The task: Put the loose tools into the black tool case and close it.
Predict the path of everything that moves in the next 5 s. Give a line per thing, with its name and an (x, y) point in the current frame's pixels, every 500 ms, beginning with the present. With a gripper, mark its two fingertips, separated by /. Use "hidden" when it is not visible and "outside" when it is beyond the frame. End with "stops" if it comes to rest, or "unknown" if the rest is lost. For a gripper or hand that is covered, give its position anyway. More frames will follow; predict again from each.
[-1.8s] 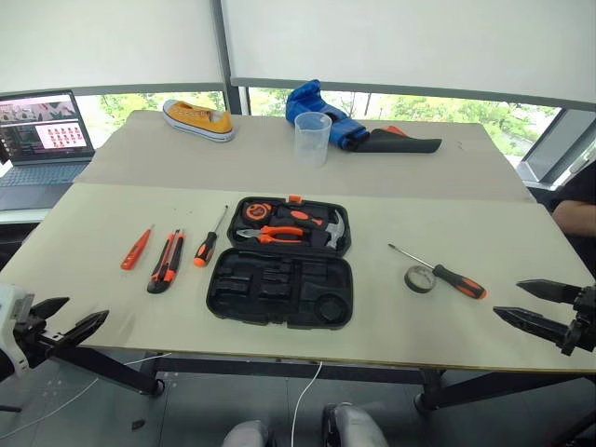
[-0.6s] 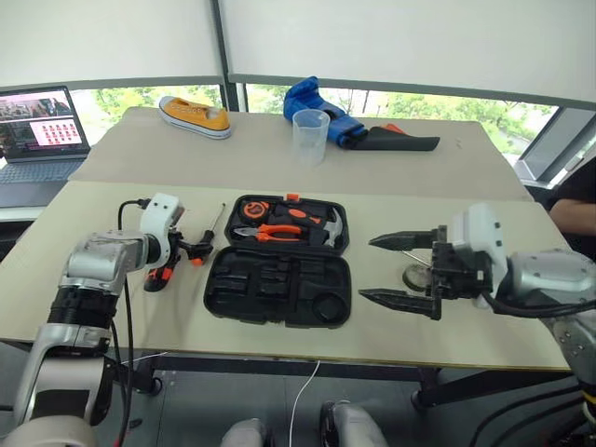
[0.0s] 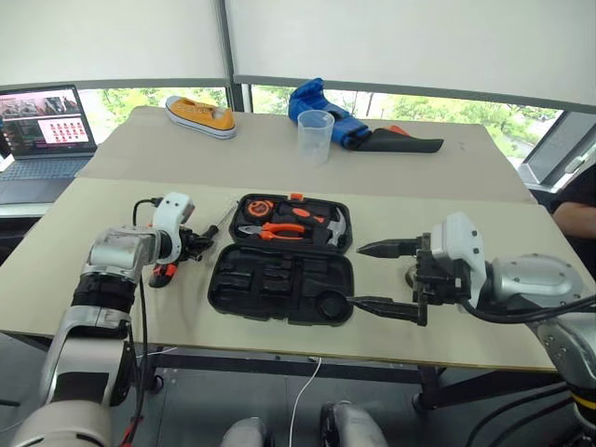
small flathead screwdriver: (210, 234) (253, 250) (269, 256) stops
large black and orange screwdriver: hidden (448, 275) (451, 276) (453, 277) (454, 277) (453, 276) (450, 274) (448, 273) (431, 271) (339, 262) (302, 262)
left gripper: (205, 239)/(214, 243) (235, 247)/(237, 254) (251, 250)/(249, 258) (268, 252)/(267, 258) (280, 255)/(279, 260) (280, 224)/(279, 243) (291, 220)/(286, 256) (298, 233)/(292, 276) (282, 238)/(280, 282) (241, 250)/(241, 291) (225, 255)/(226, 294)
right gripper: (356, 250)/(346, 299) (366, 257)/(354, 302) (372, 259)/(358, 303) (373, 260)/(357, 304) (372, 261)/(357, 305) (421, 268)/(399, 303) (468, 265)/(442, 292) (473, 267)/(454, 286) (451, 272)/(442, 284) (358, 261)/(358, 273) (321, 260)/(324, 273)

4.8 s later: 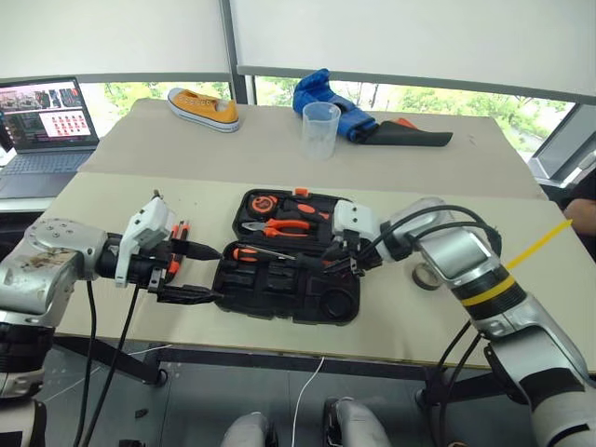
large black and orange screwdriver: (300, 261) (304, 265) (308, 269) (309, 270) (307, 270) (306, 271) (303, 274) stops
orange and black utility knife: (172, 253) (169, 254) (166, 256) (165, 256) stops
roll of black tape: (427, 276) (425, 274) (422, 273) (421, 273) (420, 273) (419, 273) (417, 272) (416, 272) (416, 272) hidden (415, 271)
left gripper: (223, 257)/(224, 296) (227, 252)/(229, 292) (231, 248)/(235, 288) (233, 245)/(236, 285) (232, 242)/(235, 282) (232, 240)/(234, 280) (230, 240)/(233, 280) (230, 240)/(233, 280) (230, 240)/(233, 280) (224, 243)/(229, 282) (180, 256)/(196, 286)
right gripper: (319, 259)/(323, 272) (323, 262)/(326, 276) (326, 266)/(329, 280) (323, 267)/(324, 281) (313, 267)/(313, 277) (305, 268)/(304, 274) (305, 270)/(305, 277) (303, 270)/(303, 276) (298, 271)/(298, 277) (296, 263)/(295, 269) (301, 226)/(293, 244)

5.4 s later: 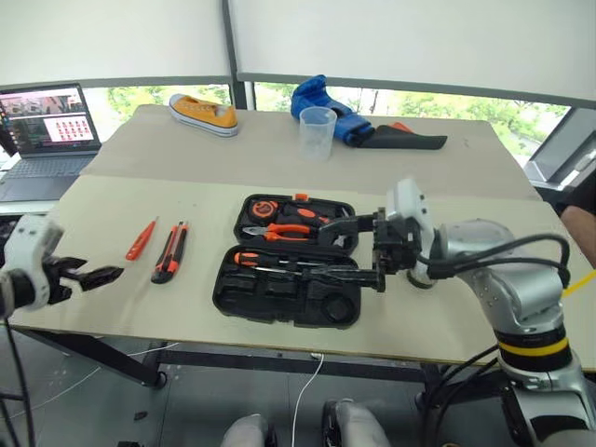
orange voltage tester pen: (142, 240) (129, 244) (154, 221) (204, 215) (264, 274) stops
left gripper: (88, 262)/(124, 269) (116, 238)/(147, 250) (151, 225)/(161, 230) (195, 216)/(198, 224) (250, 267)/(249, 277) (257, 271)/(255, 282) (255, 248)/(250, 266) (258, 262)/(254, 274) (261, 276)/(259, 281) (265, 268)/(263, 273) (270, 270)/(267, 275)
right gripper: (319, 230)/(308, 272) (330, 238)/(317, 282) (340, 243)/(327, 289) (353, 256)/(342, 303) (359, 266)/(346, 315) (363, 262)/(346, 306) (364, 261)/(347, 305) (363, 261)/(346, 304) stops

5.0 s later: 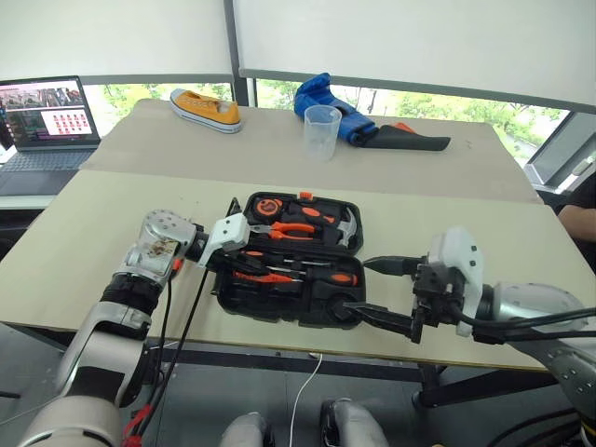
orange and black utility knife: (174, 250) (173, 250) (170, 252) (175, 251) (168, 255) (173, 245) (256, 277) (266, 296) (270, 303) stops
left gripper: (270, 270)/(267, 275) (274, 271)/(271, 276) (177, 242)/(201, 267) (141, 260)/(175, 270) (162, 250)/(190, 257) (173, 246)/(185, 248) (243, 264)/(237, 287) (255, 283)/(251, 307) (261, 288)/(259, 313) (263, 288)/(261, 305) (265, 288)/(263, 297)
right gripper: (361, 264)/(342, 305) (361, 264)/(342, 306) (330, 246)/(319, 287) (313, 248)/(306, 292) (305, 249)/(297, 295) (314, 252)/(304, 296) (336, 269)/(325, 316) (347, 273)/(332, 316) (348, 272)/(331, 315) stops

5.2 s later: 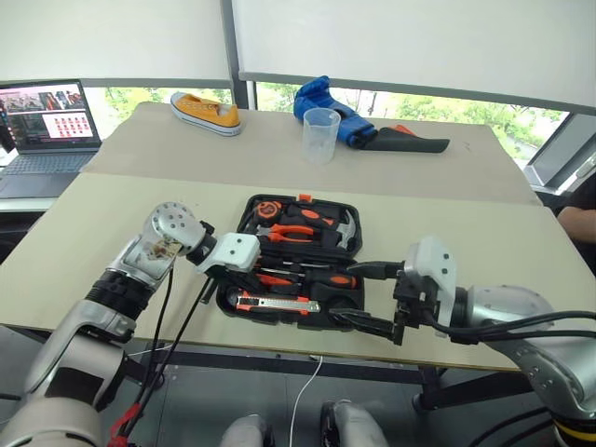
black tool case: (292, 263) (295, 263) (297, 263) (294, 263) (295, 264) (292, 263) (293, 264) (293, 264) (294, 264) (301, 269) (309, 275)
small flathead screwdriver: (274, 263) (277, 263) (278, 263) (275, 262) (276, 263) (273, 262) (274, 263) (274, 263) (275, 263) (280, 267) (286, 274)
large black and orange screwdriver: (313, 277) (316, 278) (317, 278) (314, 277) (315, 277) (312, 277) (314, 277) (313, 277) (314, 278) (322, 283) (330, 289)
orange voltage tester pen: (264, 278) (266, 279) (266, 279) (264, 279) (264, 279) (262, 279) (263, 279) (263, 279) (263, 280) (269, 285) (275, 292)
orange and black utility knife: (273, 303) (276, 302) (277, 303) (275, 303) (276, 305) (273, 304) (274, 304) (274, 304) (275, 304) (281, 310) (289, 318)
roll of black tape: hidden hidden (431, 280) (425, 278) (423, 279) (368, 276) (343, 299) (344, 309) (344, 311) (352, 317) (361, 322)
left gripper: (266, 288)/(264, 293) (271, 264)/(269, 282) (274, 234)/(275, 268) (281, 233)/(283, 272) (286, 252)/(281, 294) (275, 264)/(267, 308) (273, 264)/(264, 311) (268, 262)/(261, 303) (226, 263)/(225, 280) (216, 271)/(216, 276) (234, 279)/(233, 287)
right gripper: (345, 269)/(329, 311) (383, 277)/(362, 314) (429, 287)/(403, 319) (448, 282)/(420, 305) (415, 277)/(397, 292) (362, 276)/(354, 287) (339, 303)/(330, 315) (345, 292)/(333, 315) (364, 274)/(358, 287) (379, 282)/(378, 285) (390, 294)/(388, 299)

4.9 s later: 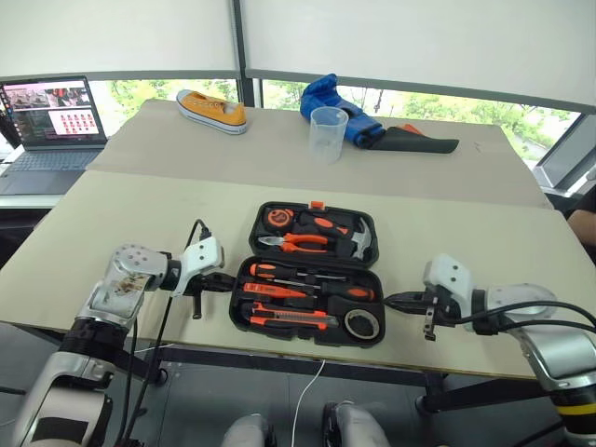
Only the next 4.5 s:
black tool case: (309, 275) (307, 276) (312, 277) (306, 275) (304, 278) (302, 278) (301, 278) (302, 278) (301, 278) (301, 244)
small flathead screwdriver: (287, 274) (284, 277) (288, 278) (283, 278) (281, 280) (279, 280) (279, 279) (279, 279) (279, 279) (279, 256)
large black and orange screwdriver: (331, 289) (328, 289) (332, 291) (327, 290) (325, 293) (322, 293) (322, 294) (322, 294) (322, 293) (321, 269)
orange voltage tester pen: (276, 291) (275, 297) (279, 299) (273, 298) (271, 300) (269, 299) (268, 299) (269, 299) (269, 298) (269, 273)
orange and black utility knife: (289, 317) (291, 322) (294, 325) (289, 324) (285, 326) (283, 325) (282, 325) (283, 325) (283, 324) (282, 297)
roll of black tape: (361, 323) (362, 319) (367, 323) (362, 322) (358, 327) (356, 327) (355, 327) (356, 328) (355, 327) (351, 300)
left gripper: (237, 280)/(235, 287) (222, 276)/(224, 286) (241, 223)/(249, 228) (248, 226)/(252, 230) (247, 225)/(251, 229) (246, 225)/(250, 229) (247, 225)/(250, 229) (248, 225)/(252, 228) (248, 224)/(252, 228) (242, 196)/(245, 201)
right gripper: (385, 299)/(384, 303) (412, 273)/(404, 284) (378, 221)/(359, 233) (364, 226)/(359, 232) (362, 222)/(359, 227) (367, 234)/(364, 239) (366, 238)/(363, 243) (361, 237)/(357, 241) (366, 233)/(362, 237) (368, 207)/(365, 212)

